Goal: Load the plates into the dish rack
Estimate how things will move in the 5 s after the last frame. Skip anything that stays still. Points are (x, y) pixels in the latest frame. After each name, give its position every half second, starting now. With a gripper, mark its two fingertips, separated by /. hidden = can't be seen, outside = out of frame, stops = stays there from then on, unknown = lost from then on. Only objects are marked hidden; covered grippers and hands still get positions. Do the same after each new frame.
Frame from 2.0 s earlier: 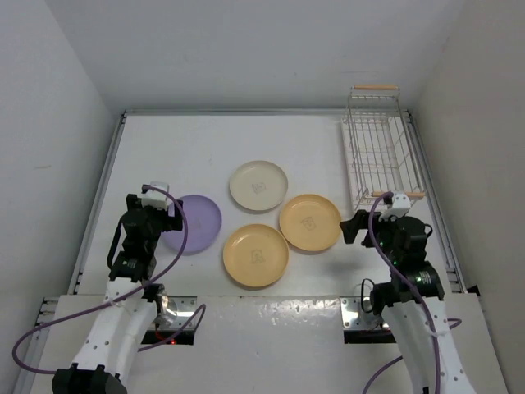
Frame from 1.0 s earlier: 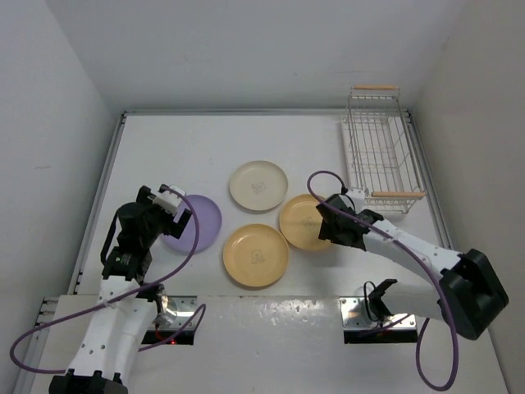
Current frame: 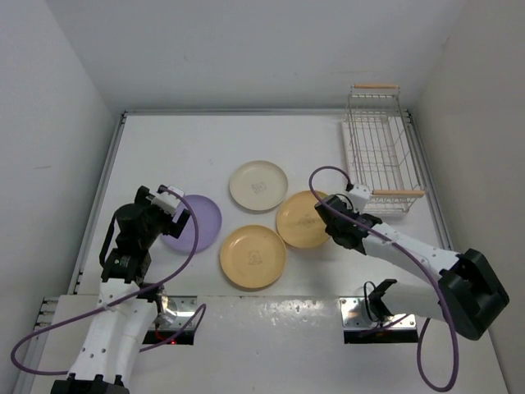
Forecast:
orange plate: (304, 219) (318, 185) (364, 110) (420, 130) (412, 148) (410, 152) (409, 156) stops
robot's right gripper: (336, 225)/(337, 225) (351, 178)/(352, 178) (402, 92)/(403, 92) (437, 128)/(438, 128) (425, 145)/(426, 144) (425, 144)/(426, 144) (421, 151)/(422, 151) (415, 158)/(423, 156) (407, 173)/(423, 169) (406, 173)/(429, 171) (404, 176)/(435, 174)

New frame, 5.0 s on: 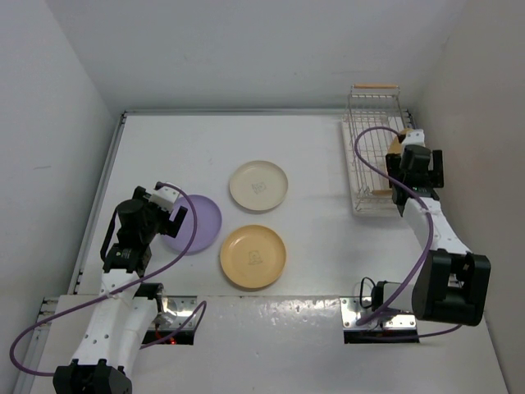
cream plate: (258, 185) (258, 185) (258, 185) (258, 185) (258, 185) (269, 169) (292, 132) (370, 97) (408, 122) (404, 144) (402, 152)
robot's left gripper: (150, 201)/(177, 214) (150, 201)/(177, 214) (150, 201)/(178, 214) (151, 201)/(178, 214) (149, 202)/(176, 214) (159, 187)/(181, 198) (157, 200)/(178, 211) (147, 205)/(170, 215) stops
robot's right gripper: (404, 175)/(436, 173) (401, 153)/(437, 153) (408, 136)/(421, 136) (294, 161)/(313, 157) (281, 178)/(294, 178) (285, 182)/(285, 182) (300, 145)/(301, 145) (416, 87)/(417, 87) (424, 120)/(425, 120) (416, 142)/(417, 141) (414, 148)/(415, 148)

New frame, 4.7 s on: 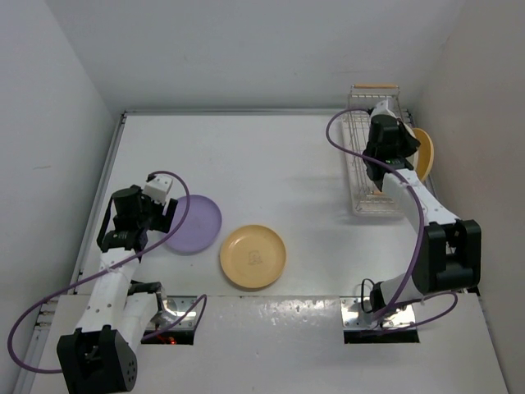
cream plate: (403, 150) (401, 154) (399, 157) (398, 160) stops
robot's right gripper: (417, 142)/(418, 142) (413, 150)/(414, 150) (407, 154)/(415, 151) (397, 161)/(418, 151) (401, 144)/(422, 138) (448, 119)/(464, 123) (422, 156)/(435, 161) (423, 162)/(432, 164) (427, 161)/(431, 161) (423, 161)/(429, 161) (420, 165)/(433, 164)

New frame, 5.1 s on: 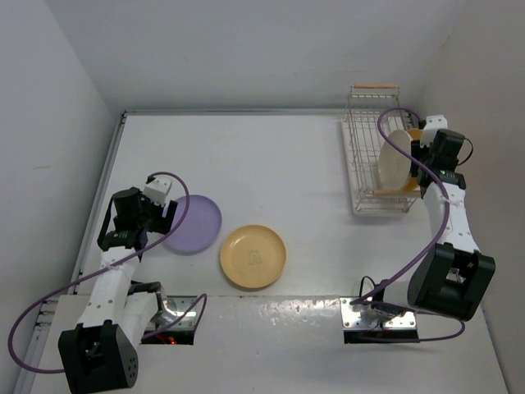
orange plate: (253, 256) (253, 256) (253, 256) (253, 256) (253, 256) (253, 256) (255, 253) (254, 242) (285, 163) (345, 119) (382, 128)
robot's right gripper: (420, 164)/(435, 163) (428, 162)/(452, 162) (439, 146)/(470, 150) (427, 130)/(460, 133) (397, 133)/(424, 133) (277, 205)/(294, 196) (271, 232)/(286, 224) (276, 230)/(277, 230) (299, 173)/(300, 173) (397, 98)/(398, 98) (401, 123)/(402, 123)

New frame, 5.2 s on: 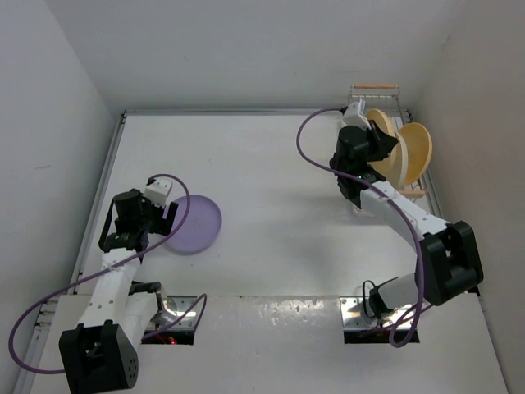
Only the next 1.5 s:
orange plate: (381, 142) (382, 154) (382, 161) (381, 164)
robot's right gripper: (395, 139)/(396, 139) (397, 153)/(397, 153) (393, 155)/(393, 154) (392, 159)/(393, 159)

